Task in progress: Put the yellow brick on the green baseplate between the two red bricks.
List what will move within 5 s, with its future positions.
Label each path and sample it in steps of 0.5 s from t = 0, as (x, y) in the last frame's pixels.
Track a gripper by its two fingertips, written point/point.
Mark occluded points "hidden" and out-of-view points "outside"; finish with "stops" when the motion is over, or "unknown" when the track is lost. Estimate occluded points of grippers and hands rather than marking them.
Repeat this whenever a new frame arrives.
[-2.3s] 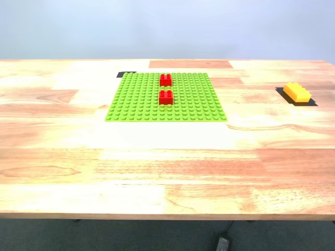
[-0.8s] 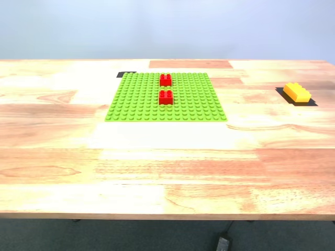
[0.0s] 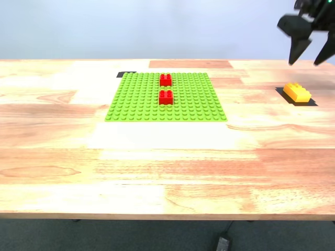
yellow brick: (297, 93) (297, 93) (298, 93) (267, 51) (195, 28) (169, 61) (167, 74) (167, 83) (167, 87) stops
right gripper: (291, 64)/(316, 65) (285, 86)/(309, 84) (286, 94)/(304, 91) (260, 55)/(270, 50) (193, 36)/(196, 28) (168, 68)/(169, 60) (166, 81)/(166, 73) (166, 89)/(166, 81) (166, 93)/(167, 86) stops

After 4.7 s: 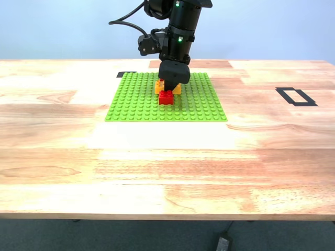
right gripper: (166, 94)/(166, 86) (163, 93)/(163, 85) (166, 78)/(166, 72) (166, 79)/(166, 76) (165, 82)/(165, 80) (165, 86)/(165, 84) (165, 86)/(165, 84) outside outside outside outside

